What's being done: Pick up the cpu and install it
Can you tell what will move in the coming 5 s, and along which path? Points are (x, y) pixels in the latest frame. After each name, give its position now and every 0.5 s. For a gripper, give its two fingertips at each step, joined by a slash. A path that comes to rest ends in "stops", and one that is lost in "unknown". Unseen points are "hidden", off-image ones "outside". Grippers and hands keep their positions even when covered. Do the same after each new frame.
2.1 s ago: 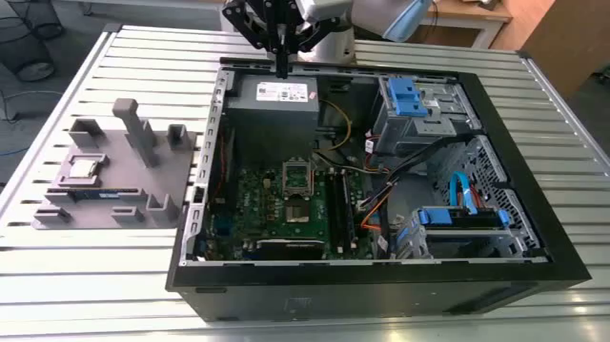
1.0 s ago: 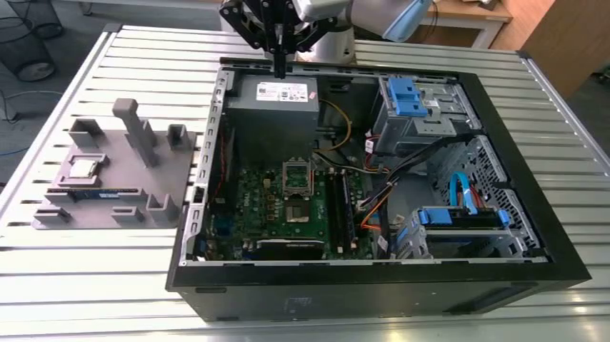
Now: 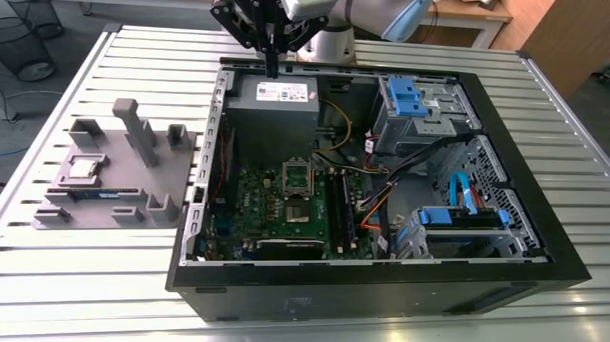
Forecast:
gripper: (274, 79)/(273, 79) (269, 79)/(268, 79) (264, 79)/(263, 79) (258, 79)/(257, 79) (253, 79)/(253, 79) (250, 79)/(250, 79) (245, 79)/(245, 79) (239, 79)/(239, 79) (234, 79)/(233, 78) (227, 78)/(226, 78) (221, 78)/(220, 78)

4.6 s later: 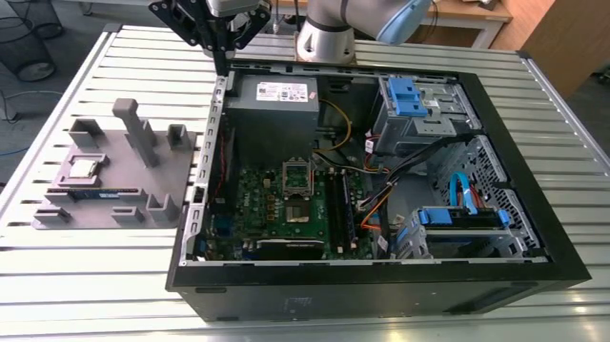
gripper: (225, 78)/(225, 78) (220, 78)/(219, 78) (215, 78)/(215, 78) (213, 78)/(213, 78) (212, 78)/(212, 78) (211, 78)/(210, 78) (208, 78)/(207, 78) (204, 78)/(203, 78) (200, 79)/(199, 78) (195, 79)/(195, 79) (191, 79)/(191, 79)

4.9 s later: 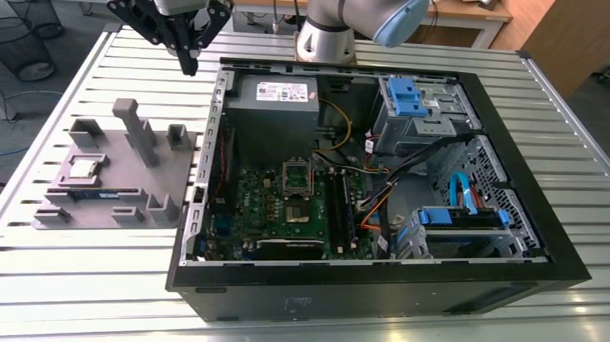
gripper: (192, 79)/(191, 79) (188, 79)/(188, 79) (184, 79)/(183, 79) (180, 79)/(179, 79) (174, 80)/(174, 80) (168, 80)/(167, 80) (160, 81)/(159, 81) (152, 82)/(152, 82) (144, 82)/(144, 82) (136, 83)/(135, 83) (127, 84)/(127, 84)

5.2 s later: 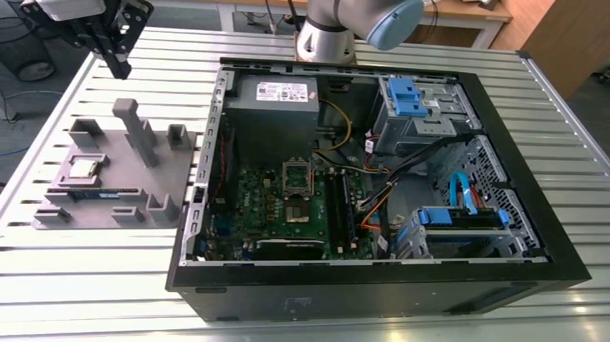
gripper: (124, 84)/(124, 84) (115, 85)/(115, 85) (106, 86)/(106, 86) (99, 87)/(98, 87) (95, 87)/(94, 87) (93, 88)/(92, 88) (91, 89)/(90, 89) (90, 90)/(89, 90) (90, 90)/(89, 90) (89, 92)/(89, 92) (88, 96)/(87, 96)

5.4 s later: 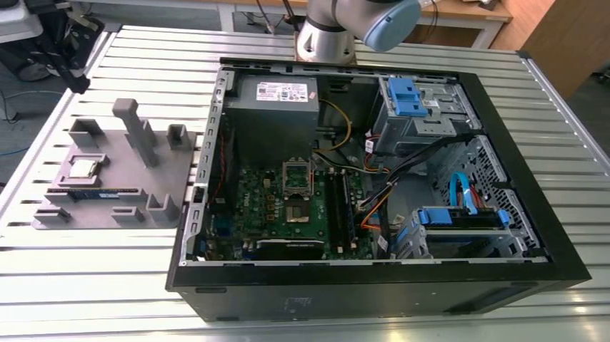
gripper: (86, 100)/(86, 100) (82, 104)/(82, 104) (78, 107)/(77, 107) (75, 112)/(74, 112) (73, 116)/(72, 116) (71, 120)/(70, 120) (69, 123)/(69, 123) (67, 127)/(66, 127) (65, 131)/(64, 131) (64, 135)/(63, 135) (63, 137)/(63, 137)

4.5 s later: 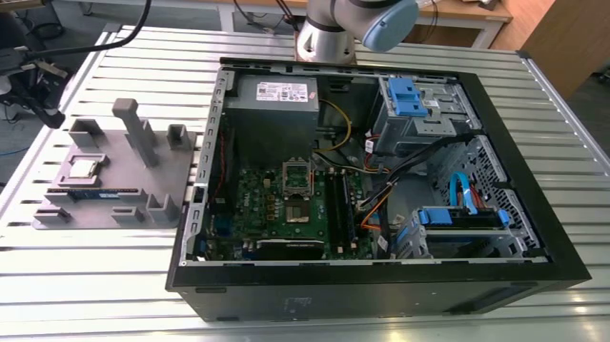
gripper: (64, 135)/(63, 135) (63, 137)/(63, 137) (62, 139)/(61, 139) (62, 142)/(62, 142) (63, 144)/(63, 144) (64, 145)/(63, 145) (64, 147)/(64, 147) (65, 149)/(64, 149) stops

